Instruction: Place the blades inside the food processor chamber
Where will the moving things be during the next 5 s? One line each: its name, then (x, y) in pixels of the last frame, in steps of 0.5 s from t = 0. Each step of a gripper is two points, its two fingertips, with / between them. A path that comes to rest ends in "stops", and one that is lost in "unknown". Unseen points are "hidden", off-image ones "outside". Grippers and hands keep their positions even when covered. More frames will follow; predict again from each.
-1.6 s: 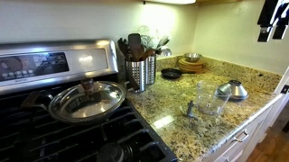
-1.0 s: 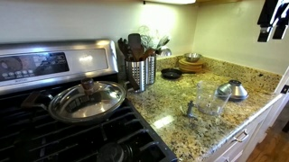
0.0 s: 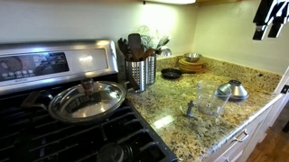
gripper: (271, 37)/(257, 39) (246, 41)/(232, 44) (229, 48)/(216, 53) (224, 55)/(212, 61) (205, 74)/(196, 84) (191, 82)/(182, 91) (191, 85)/(182, 95) (193, 94)/(186, 104) (191, 101)/(187, 107) (190, 104)/(189, 106) (190, 104)/(189, 105)

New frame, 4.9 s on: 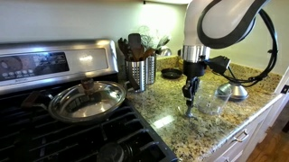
gray food processor blade: (188, 109) (192, 98) (196, 86) (201, 81) (207, 80) (213, 79) (210, 82) (211, 86) (212, 93) stops
gripper: (190, 104)/(189, 105) (187, 100)/(187, 101) (194, 85)/(194, 86) (206, 61)/(205, 62) (217, 61)/(216, 62) (218, 70)/(217, 71) (212, 76)/(211, 77) (213, 81)/(212, 81) (214, 87)/(212, 87) (212, 90)/(210, 90) (212, 89)/(211, 90)

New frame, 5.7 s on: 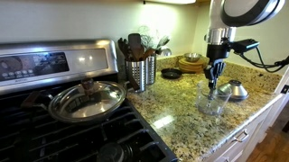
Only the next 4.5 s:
gray food processor blade: (211, 93) (212, 93) (213, 94) (212, 95) (210, 95) (210, 96) (211, 98) stops
gripper: (213, 86)/(211, 87) (215, 86)/(213, 87) (215, 88)/(213, 89) (214, 89)/(213, 89) (212, 88)/(210, 89) (212, 89)/(211, 90) (212, 90)/(211, 91) (212, 94)/(211, 94) (213, 91)/(207, 95) (219, 79)/(209, 85)

